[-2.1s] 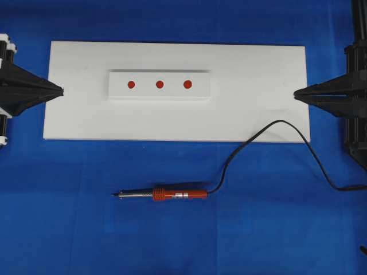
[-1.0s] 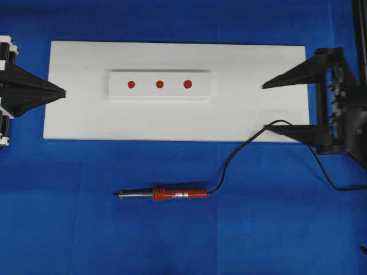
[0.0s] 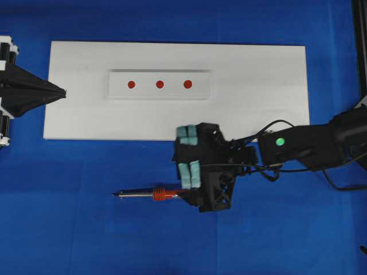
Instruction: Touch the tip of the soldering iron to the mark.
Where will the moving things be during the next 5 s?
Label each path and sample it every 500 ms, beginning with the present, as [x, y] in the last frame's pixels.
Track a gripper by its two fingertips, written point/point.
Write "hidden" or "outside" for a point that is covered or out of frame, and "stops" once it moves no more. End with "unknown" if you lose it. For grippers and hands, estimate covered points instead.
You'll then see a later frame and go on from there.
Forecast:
red-handled soldering iron: [162, 194] [162, 194] [162, 194] [161, 196] [164, 191] [167, 183] [168, 141] [181, 83] [189, 65] [192, 70] [195, 76]
robot's right gripper: [177, 199]/[176, 159] [174, 213]/[175, 176] [172, 212]/[172, 187] [168, 202]/[168, 197] [174, 196]/[174, 191] [176, 194]/[176, 189] [175, 149]/[175, 144] [185, 85]/[185, 80] [188, 70]/[189, 65] [191, 74]/[191, 69] [204, 83]/[204, 78]

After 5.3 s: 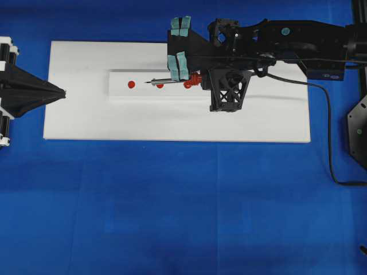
red-handled soldering iron: [197, 79] [193, 77] [184, 79] [180, 79] [180, 79] [180, 81] [180, 81] [180, 81] [180, 81] [184, 67] [187, 63]
robot's right gripper: [202, 82]/[203, 77] [200, 81]/[200, 76] [186, 81]/[186, 76] [184, 81]/[185, 77] [184, 83]/[185, 78] [184, 84]/[185, 80] [184, 84]/[185, 80] [184, 84]/[185, 79] [185, 84]/[185, 80] [188, 71]/[188, 66] [189, 65]/[189, 60]

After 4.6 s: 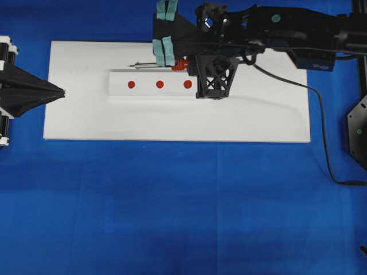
red-handled soldering iron: [185, 64] [188, 63] [212, 69] [220, 70] [217, 73] [212, 81] stops
robot's right gripper: [188, 67]/[189, 62] [192, 67]/[193, 61] [222, 75]/[223, 69] [225, 74]/[226, 69] [220, 77]/[220, 72] [214, 87]/[214, 82] stops

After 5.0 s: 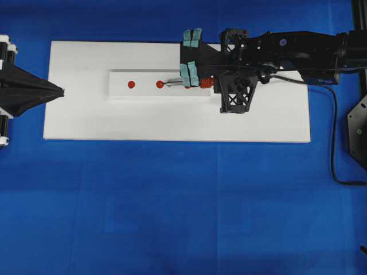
red-handled soldering iron: [210, 82] [212, 69] [215, 57] [225, 64] [235, 71] [239, 79] [238, 81] stops
robot's right gripper: [215, 86]/[215, 81] [216, 73]/[216, 68] [219, 61]/[220, 56] [237, 66]/[237, 61] [251, 72]/[251, 66] [242, 83]/[243, 78] [242, 84]/[243, 80] stops

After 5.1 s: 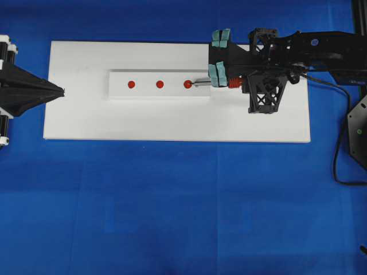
red-handled soldering iron: [239, 82] [241, 71] [244, 66] [245, 92] [246, 126] [250, 170] [238, 176] [211, 179] [184, 181] [157, 184] [161, 187]
robot's right gripper: [244, 86]/[245, 82] [245, 77]/[245, 72] [250, 69]/[250, 63] [249, 76]/[250, 71] [252, 130]/[253, 125] [257, 177]/[258, 171] [244, 183]/[245, 177] [197, 179]/[198, 174] [170, 183]/[171, 177] [164, 188]/[165, 183] [166, 193]/[167, 188]

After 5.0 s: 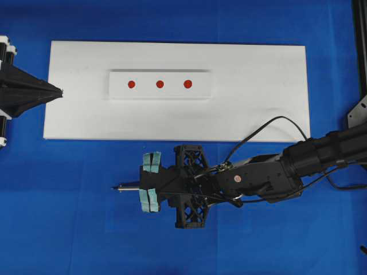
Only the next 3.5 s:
robot's right gripper: [166, 194]/[167, 189] [167, 196]/[168, 191] [167, 196]/[168, 191] [167, 211]/[171, 173] [172, 205]/[178, 165] [184, 195]/[191, 151] [179, 147]/[188, 104] [183, 112]/[194, 69]

